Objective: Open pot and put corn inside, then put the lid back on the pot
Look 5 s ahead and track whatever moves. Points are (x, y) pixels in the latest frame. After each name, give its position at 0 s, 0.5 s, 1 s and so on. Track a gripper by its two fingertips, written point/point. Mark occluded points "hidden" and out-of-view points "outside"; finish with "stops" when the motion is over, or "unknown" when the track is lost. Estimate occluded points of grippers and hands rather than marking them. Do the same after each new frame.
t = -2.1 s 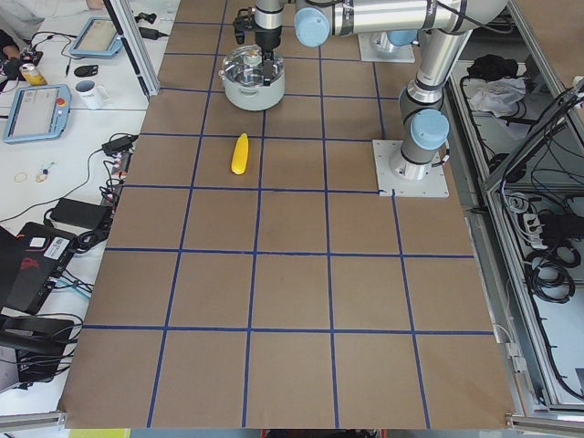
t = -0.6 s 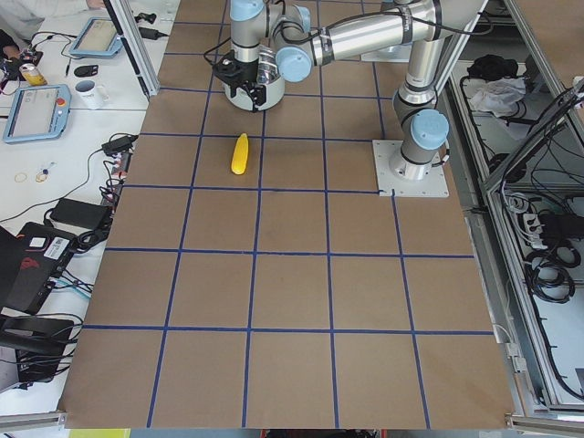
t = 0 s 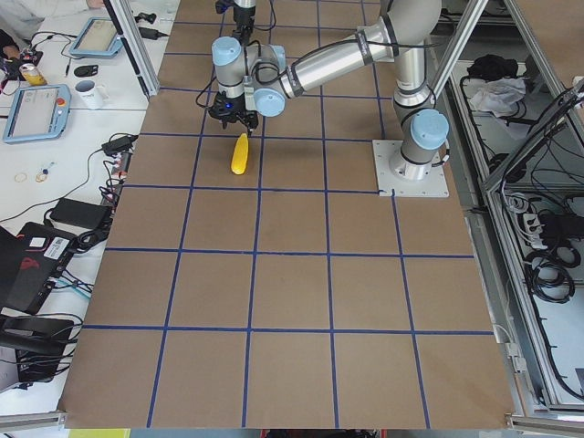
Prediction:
yellow corn cob: (240, 154) (240, 154) (240, 154) (239, 154) (238, 154) (235, 146) (231, 122) (239, 85) (244, 67) (248, 69) (251, 71)
glass pot lid: (252, 64) (252, 64) (252, 64) (252, 63) (252, 59) (254, 42) (258, 11) hidden hidden hidden hidden
robot's left gripper: (250, 136)/(227, 131) (253, 148)/(230, 145) (254, 156)/(232, 154) (255, 158)/(233, 157) (251, 161)/(230, 159) (242, 155)/(231, 154) (235, 126)/(223, 123) (239, 82)/(231, 79) (251, 64)/(244, 61) (253, 67)/(245, 64) (255, 72)/(246, 69)
robot's right gripper: (235, 60)/(243, 50) (238, 64)/(247, 54) (243, 64)/(252, 53) (244, 65)/(251, 55) (245, 65)/(249, 58) (246, 46)/(250, 40) outside outside stops

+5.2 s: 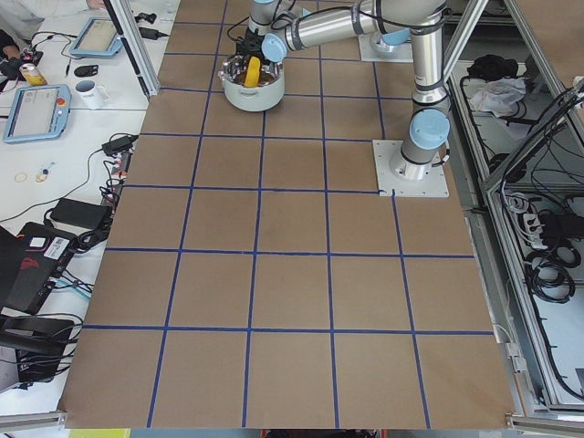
glass pot lid: hidden hidden hidden hidden (245, 49) (246, 52) (248, 56) (250, 60) (251, 62) stops
robot's left gripper: (258, 73)/(242, 67) (259, 68)/(239, 58) (251, 68)/(234, 51) (245, 83)/(233, 65) (255, 85)/(247, 68) (267, 79)/(263, 63) (277, 81)/(275, 66) (275, 83)/(277, 67) stops
robot's right gripper: outside outside outside (243, 0)/outside (237, 33)/(243, 29) (240, 53)/(246, 48) (242, 56)/(247, 51) (242, 58)/(248, 52) stops

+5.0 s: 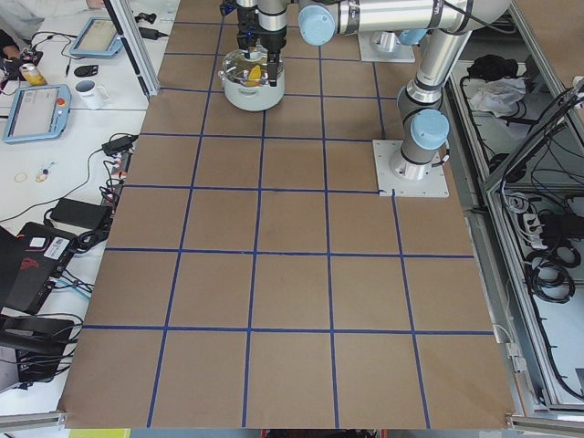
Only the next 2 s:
robot's right gripper: (245, 60)/(251, 55) (244, 61)/(251, 53) (242, 56)/(251, 47) (251, 18)/(254, 5) outside

